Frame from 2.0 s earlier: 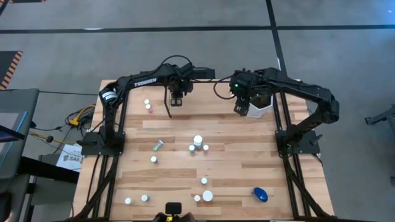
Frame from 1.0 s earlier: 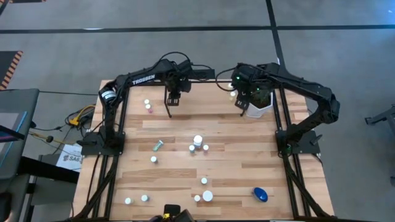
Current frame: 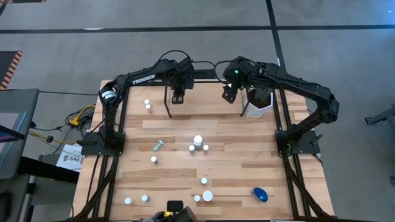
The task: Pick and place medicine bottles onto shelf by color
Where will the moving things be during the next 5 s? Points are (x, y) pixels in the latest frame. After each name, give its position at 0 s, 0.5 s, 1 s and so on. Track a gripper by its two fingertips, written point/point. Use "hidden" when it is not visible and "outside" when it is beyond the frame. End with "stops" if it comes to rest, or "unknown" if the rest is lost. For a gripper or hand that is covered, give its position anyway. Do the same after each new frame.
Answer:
robot's left gripper: (182, 91)/(182, 94) (180, 91)/(180, 95) (182, 87)/(182, 91) (179, 84)/(180, 89) (180, 85)/(180, 89) (184, 83)/(186, 89) (185, 83)/(187, 90) (184, 87)/(187, 93) (187, 89)/(188, 91) (203, 86)/(204, 89) (209, 85)/(210, 88)

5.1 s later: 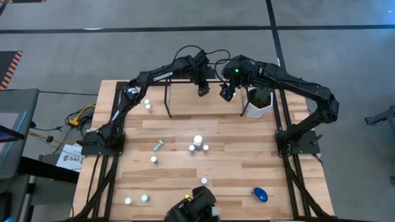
robot's left gripper: (208, 85)/(208, 88) (192, 84)/(193, 87) (192, 82)/(194, 85) (192, 86)/(195, 89) (193, 95)/(197, 97) (194, 97)/(198, 98) (193, 97)/(198, 99) (192, 98)/(199, 101) (188, 96)/(199, 99) (194, 88)/(200, 98) (199, 94)/(201, 105)

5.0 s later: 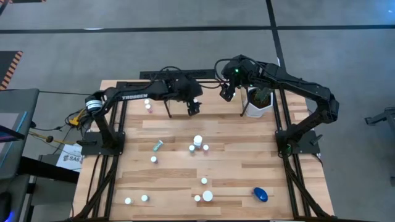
yellow medicine bottle: (195, 103) (195, 103) (195, 103) (195, 103) hidden hidden hidden hidden hidden hidden (183, 86)
robot's left gripper: (199, 93)/(202, 103) (197, 95)/(199, 105) (195, 93)/(198, 103) (195, 94)/(198, 104) (195, 94)/(196, 102) (194, 95)/(195, 100) (186, 83)/(188, 88) (183, 80)/(185, 85) (184, 79)/(187, 85) (184, 75)/(187, 82) (157, 81)/(162, 87)

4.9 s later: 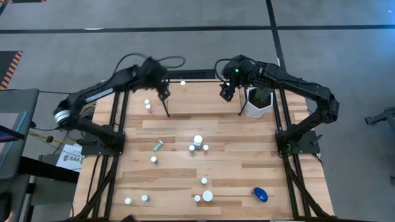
robot's left gripper: (161, 78)/(166, 85) (144, 97)/(152, 100) (139, 103)/(148, 104) (142, 106)/(151, 105) (143, 107)/(152, 105) (143, 106)/(152, 104) (147, 106)/(151, 105) (149, 107)/(152, 106) (147, 100)/(151, 100) (147, 84)/(151, 85) (166, 83)/(170, 85)

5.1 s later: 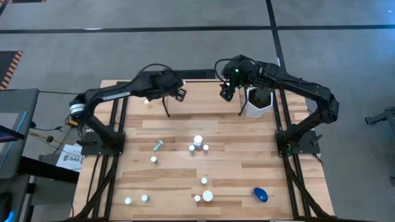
robot's left gripper: (170, 84)/(174, 86) (179, 89)/(182, 91) (183, 89)/(186, 91) (186, 88)/(189, 90) (187, 90)/(189, 94) (189, 88)/(189, 92) (188, 89)/(189, 93) (188, 90)/(188, 94) (185, 90)/(186, 94) stops

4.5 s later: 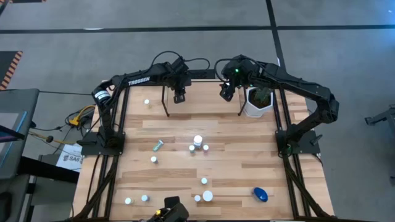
robot's left gripper: (184, 89)/(185, 92) (183, 89)/(184, 93) (182, 91)/(183, 94) (181, 89)/(182, 93) (181, 89)/(182, 93) (182, 86)/(183, 91) (180, 83)/(181, 89) (166, 82)/(168, 88) (143, 95)/(148, 99) (141, 97)/(146, 100) (143, 97)/(149, 101)

